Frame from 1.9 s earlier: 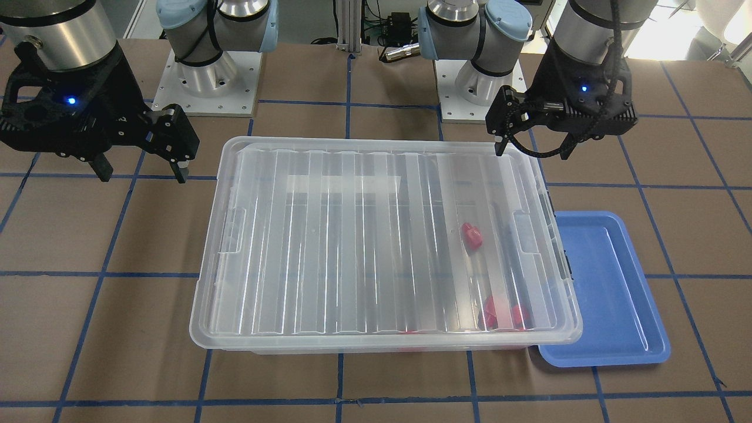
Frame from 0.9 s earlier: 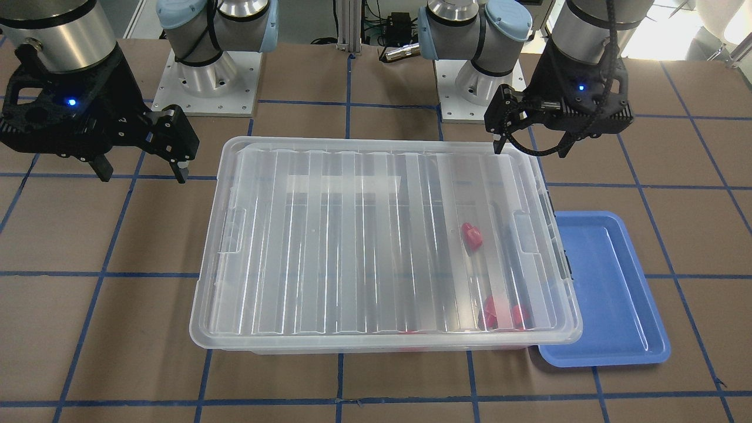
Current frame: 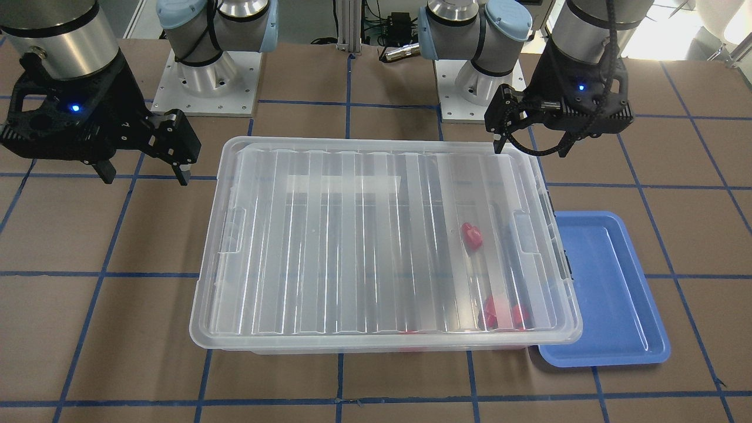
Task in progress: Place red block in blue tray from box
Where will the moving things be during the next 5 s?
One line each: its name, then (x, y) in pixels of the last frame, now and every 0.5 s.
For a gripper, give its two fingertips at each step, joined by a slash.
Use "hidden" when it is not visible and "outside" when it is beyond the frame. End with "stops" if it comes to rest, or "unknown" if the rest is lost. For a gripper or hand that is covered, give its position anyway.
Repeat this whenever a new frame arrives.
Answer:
clear plastic box lid: (383, 240) (383, 240) (383, 240) (363, 240) (342, 240) (321, 240) (294, 239) (268, 239) (255, 239) stops
robot's left gripper: (556, 155)/(498, 151) (556, 153)/(498, 150) (558, 153)/(499, 150) (556, 152)/(498, 149) (555, 153)/(497, 150) (552, 156)/(495, 154) (537, 176)/(486, 181) (514, 206)/(470, 216) (501, 216)/(462, 228) (491, 213)/(454, 228) (486, 223)/(451, 238)
robot's right gripper: (184, 180)/(115, 178) (202, 227)/(142, 224) (227, 242)/(173, 241) (222, 241)/(169, 240) (196, 243)/(140, 238) (157, 243)/(99, 237) (120, 243)/(61, 237) (90, 240)/(31, 233) (99, 244)/(41, 239) (145, 233)/(84, 229) (211, 198)/(148, 190)

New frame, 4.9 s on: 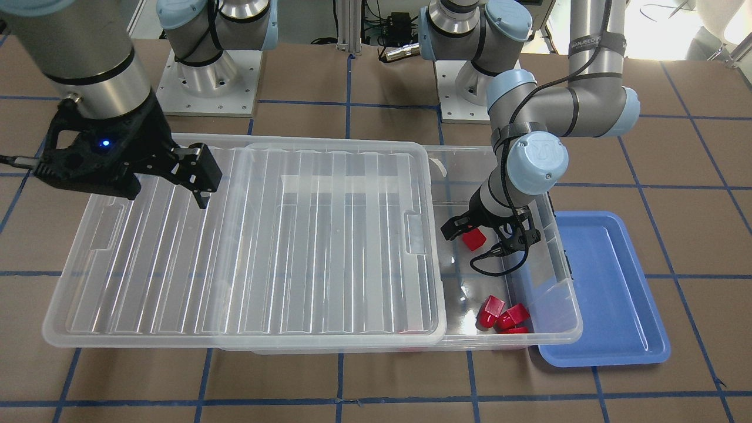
clear plastic box lid: (255, 239) (255, 239) (255, 239) (255, 239) (255, 239) (255, 239) (255, 239) (257, 239) (259, 239) (293, 239) (339, 240)
red block: (472, 237) (473, 239) (475, 241) (482, 246) (530, 233) (571, 233) (588, 257) (590, 268) (584, 271) stops
robot's left gripper: (486, 221)/(451, 236) (484, 226)/(452, 241) (473, 232)/(457, 239) (479, 240)/(466, 244) (513, 222)/(497, 225) (589, 219)/(572, 218) (598, 249)/(582, 248) (595, 263)/(580, 263) (604, 265)/(582, 265) (628, 245)/(585, 244) (574, 204)/(519, 202)
robot's right gripper: (202, 203)/(138, 195) (223, 187)/(161, 179) (229, 189)/(167, 184) (225, 188)/(163, 183) (223, 188)/(160, 182) (147, 176)/(83, 170) (45, 176)/outside (64, 202)/(7, 201) (88, 204)/(35, 203) (116, 207)/(64, 208) (172, 212)/(119, 214)

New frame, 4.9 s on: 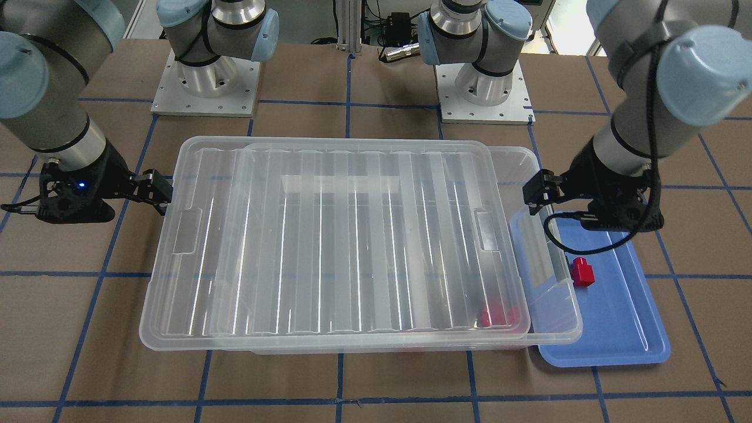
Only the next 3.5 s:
clear plastic box lid: (336, 240) (354, 240) (371, 240) (382, 240) stops
robot's left gripper: (587, 212)/(533, 211) (527, 175)/(470, 170) (531, 163)/(474, 157) (540, 157)/(483, 152) stops
robot's right gripper: (161, 211)/(109, 213) (190, 213)/(137, 216) (204, 212)/(151, 216) (193, 209)/(137, 213) (188, 169)/(126, 167) (198, 162)/(138, 158) stops

